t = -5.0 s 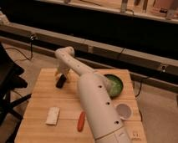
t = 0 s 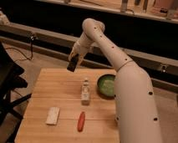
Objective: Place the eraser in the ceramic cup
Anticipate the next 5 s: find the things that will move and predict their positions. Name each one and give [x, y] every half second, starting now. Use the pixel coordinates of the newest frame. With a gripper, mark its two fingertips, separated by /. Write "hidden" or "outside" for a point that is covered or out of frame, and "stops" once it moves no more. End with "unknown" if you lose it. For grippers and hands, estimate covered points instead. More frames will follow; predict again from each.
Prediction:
black eraser: [73, 63] [77, 66] [81, 69] [85, 71] [89, 74] [93, 77] [97, 79] [101, 82] [104, 85] [108, 87] [112, 90]
robot's right gripper: [76, 64]/[73, 62] [81, 63]/[78, 61] [85, 65]/[82, 63] [92, 66]/[89, 64] [95, 68]/[92, 65] [97, 70]/[94, 68] [101, 73]/[98, 70] [106, 77]/[103, 74] [109, 81]/[107, 79] [113, 86]/[110, 83] [115, 89]/[112, 85]

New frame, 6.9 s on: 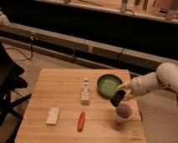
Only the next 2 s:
black eraser: [118, 98] [119, 100] [122, 102] [124, 105] [125, 107]
robot's right gripper: [121, 96]/[119, 93] [122, 98]/[120, 94] [125, 100]/[123, 97] [128, 104]/[123, 98] [133, 112]/[121, 99]

